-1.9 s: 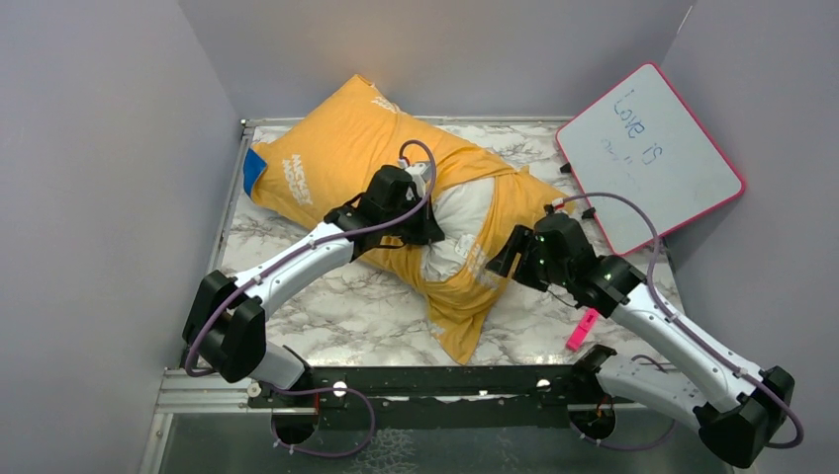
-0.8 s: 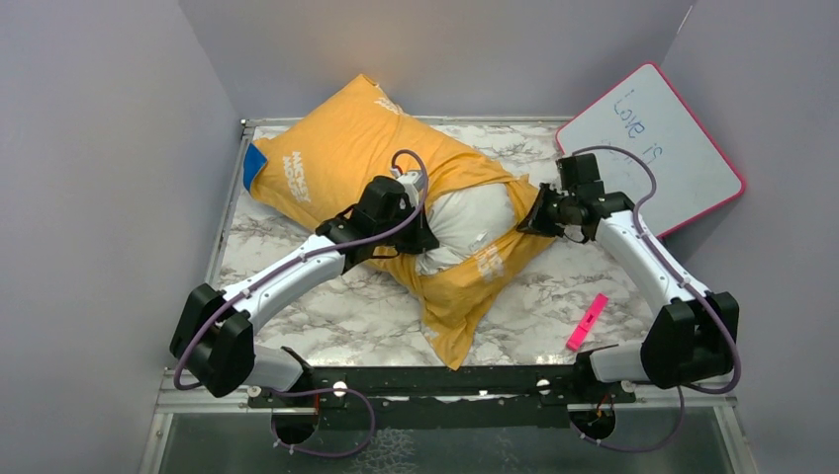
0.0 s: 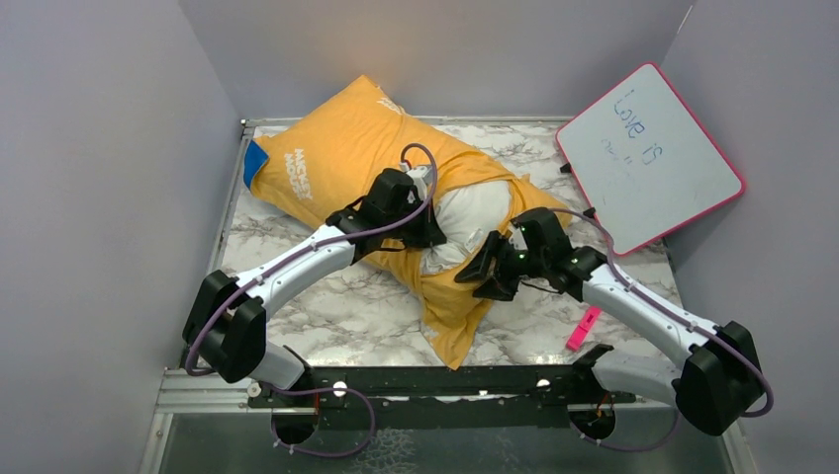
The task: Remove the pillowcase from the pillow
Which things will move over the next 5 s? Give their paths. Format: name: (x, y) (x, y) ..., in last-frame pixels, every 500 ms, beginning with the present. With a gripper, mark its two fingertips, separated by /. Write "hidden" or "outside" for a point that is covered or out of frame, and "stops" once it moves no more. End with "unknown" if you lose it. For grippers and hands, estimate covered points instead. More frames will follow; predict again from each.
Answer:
robot's left gripper: (446, 240)/(446, 240) (447, 241)/(447, 241) (452, 240)/(452, 240) (436, 241)/(456, 246) (440, 284)/(466, 288) (460, 267)/(460, 267) (455, 246)/(455, 246) (466, 247)/(466, 247) (470, 245)/(470, 245) (468, 238)/(468, 238) (451, 239)/(451, 239)
robot's right gripper: (457, 277)/(472, 292) (471, 279)/(471, 279) (487, 307)/(487, 307) (480, 299)/(480, 299) (479, 300)/(479, 300) (481, 301)/(481, 301) (476, 295)/(476, 295) (468, 282)/(479, 299) (470, 291)/(470, 291) (480, 302)/(480, 302) (484, 270)/(484, 270)

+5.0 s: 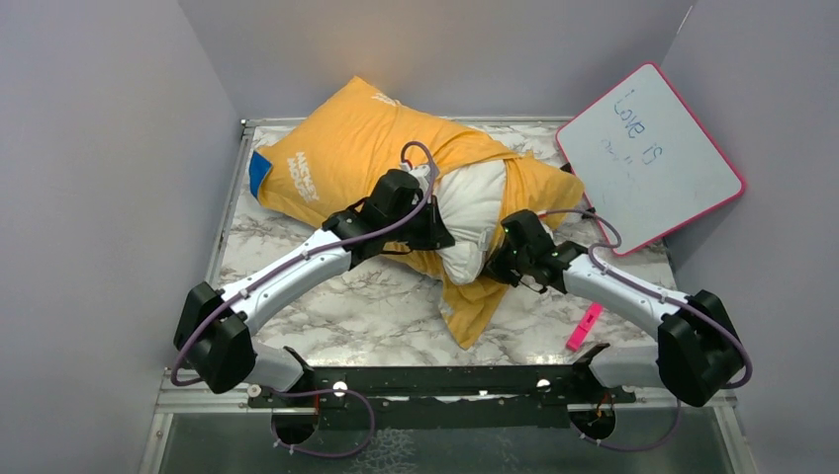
orange pillowcase: (400, 191) (395, 195) (390, 194) (385, 190) (381, 189) (380, 193) (387, 191) (391, 188) (386, 185) (375, 199) (365, 209)
white pillow: (396, 183) (389, 186) (384, 185) (378, 182) (375, 181) (375, 184) (382, 181) (387, 180) (382, 179) (371, 190) (362, 199)
robot's left gripper: (452, 239)/(452, 239) (440, 236)/(440, 236) (438, 238)/(438, 238) (423, 227)/(423, 227) (422, 226)/(422, 226) (442, 217)/(442, 217) (451, 209)/(451, 209) (457, 211)/(457, 211) (451, 208)/(451, 208) (435, 221)/(435, 221) (424, 250)/(424, 250)
robot's right gripper: (484, 270)/(484, 270) (481, 274)/(499, 281) (475, 268)/(479, 269) (499, 239)/(499, 239) (474, 266)/(484, 271) (464, 277)/(474, 278) (455, 268)/(469, 270) (466, 256)/(467, 256) (467, 238)/(467, 238) (482, 263)/(497, 268) (484, 245)/(505, 250)

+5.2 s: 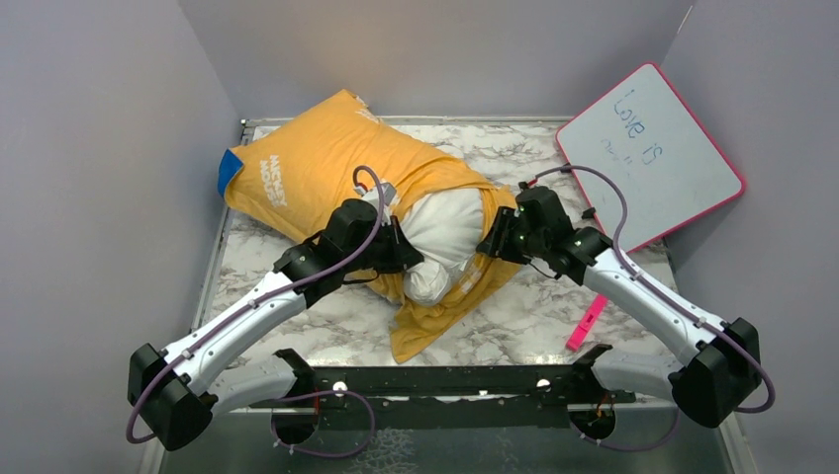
robot's left gripper: (421, 256)/(421, 256) (413, 257)/(413, 257) (399, 230)/(426, 237) (459, 217)/(481, 242) (457, 237)/(473, 263) (450, 249)/(450, 249) (442, 257)/(442, 257) (439, 263)/(439, 263) stops
robot's right gripper: (480, 248)/(494, 251) (512, 248)/(512, 248) (503, 258)/(503, 258) (506, 258)/(506, 258) (504, 265)/(504, 265) (511, 266)/(511, 266) (508, 254)/(508, 254) (499, 215)/(516, 218) (493, 227)/(495, 227) (512, 227)/(512, 227) (508, 225)/(523, 228)

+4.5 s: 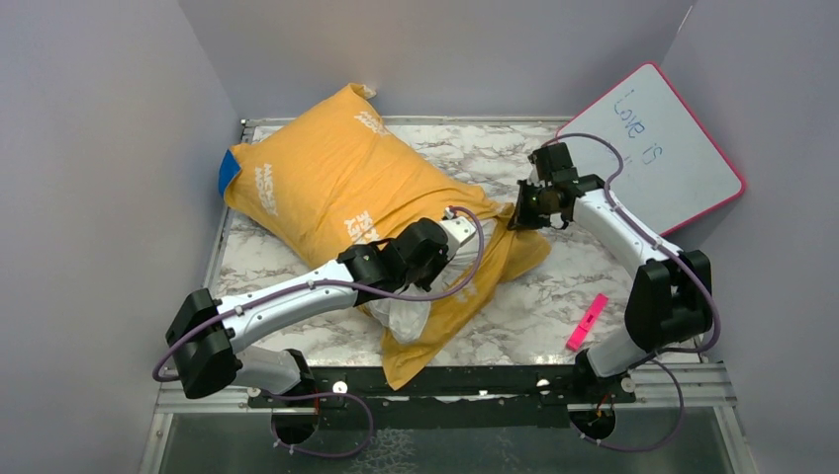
orange pillowcase: (367, 216) (365, 218) (363, 219) (362, 219) (361, 220) (359, 222) (357, 224) (354, 227) (352, 230) stops
white pillow: (361, 210) (360, 210) (359, 211) (358, 212) (357, 213) (355, 216) (353, 218) (350, 221) (348, 224) stops
robot's left gripper: (436, 266)/(436, 266) (436, 268)/(436, 268) (437, 267)/(437, 267) (436, 264)/(436, 264) (429, 266)/(429, 266) (425, 269)/(425, 269) (422, 272)/(422, 272) (422, 268)/(422, 268) (422, 273)/(422, 273) (424, 273)/(428, 277) (465, 261)/(485, 295)
robot's right gripper: (512, 226)/(512, 226) (508, 224)/(524, 227) (490, 257)/(503, 263) (511, 257)/(511, 257) (510, 258)/(510, 259) (508, 234)/(536, 243) (501, 232)/(501, 232) (493, 232)/(493, 232) (506, 232)/(532, 241) (493, 273)/(497, 276) (497, 279)/(498, 281)

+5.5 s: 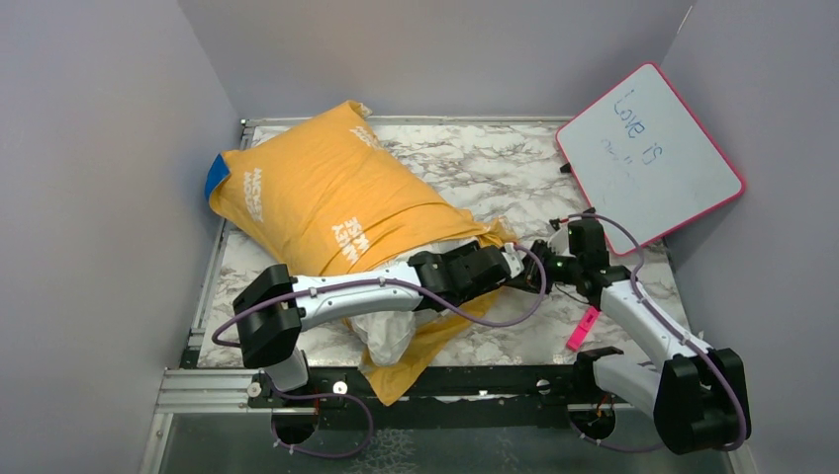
orange pillowcase: (350, 232) (345, 230) (341, 230) (338, 229) stops
robot's left gripper: (447, 263)/(456, 281) (433, 270)/(433, 270) (434, 264)/(434, 264) (440, 260)/(440, 260) (433, 253)/(433, 253) (438, 257)/(438, 257) (435, 265)/(435, 265) (436, 268)/(436, 268) (456, 273)/(456, 273) (448, 261)/(448, 261) (449, 253)/(449, 253)
robot's right gripper: (500, 279)/(502, 280) (518, 251)/(518, 252) (489, 245)/(501, 252) (493, 251)/(493, 251) (497, 240)/(497, 240) (495, 241)/(515, 245) (473, 230)/(485, 228) (471, 209)/(471, 209) (450, 185)/(450, 185) (483, 196)/(500, 200) (480, 267)/(493, 278)

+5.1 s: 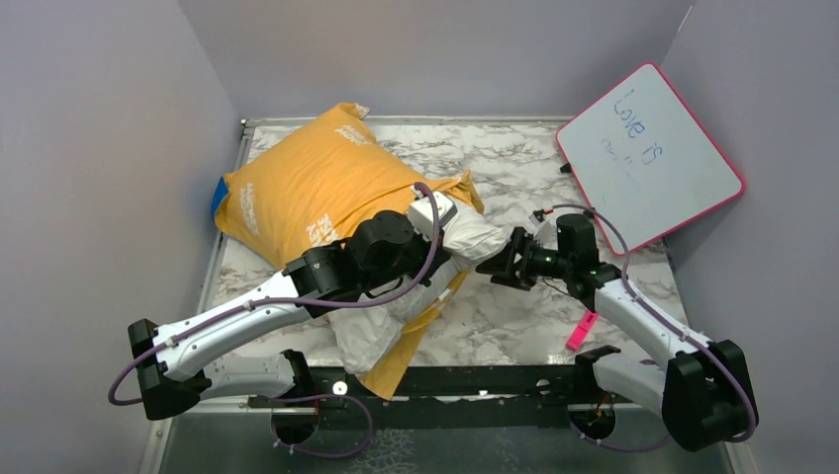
orange pillowcase: (336, 223) (336, 220) (334, 210) (336, 212) (337, 214) (339, 216) (339, 217) (336, 212) (336, 205) (337, 199) (337, 195)
white pillow: (349, 232) (350, 229) (354, 223) (360, 224) (365, 226) (369, 227) (364, 225) (357, 217) (359, 209) (362, 204) (363, 200)
robot's left gripper: (449, 253)/(449, 253) (453, 247)/(453, 247) (456, 241)/(456, 241) (457, 237)/(457, 237) (462, 218)/(462, 218) (474, 184)/(505, 202) (389, 205)/(427, 216) (358, 227)/(398, 230) (369, 282)/(401, 279) (403, 286)/(410, 284) (391, 269)/(391, 269)
robot's right gripper: (478, 268)/(490, 278) (468, 265)/(474, 273) (458, 246)/(458, 246) (448, 240)/(449, 240) (487, 262)/(505, 271) (506, 263)/(526, 277) (452, 288)/(466, 300) (450, 274)/(450, 274) (460, 262)/(460, 262) (461, 257)/(461, 257) (475, 248)/(475, 248)

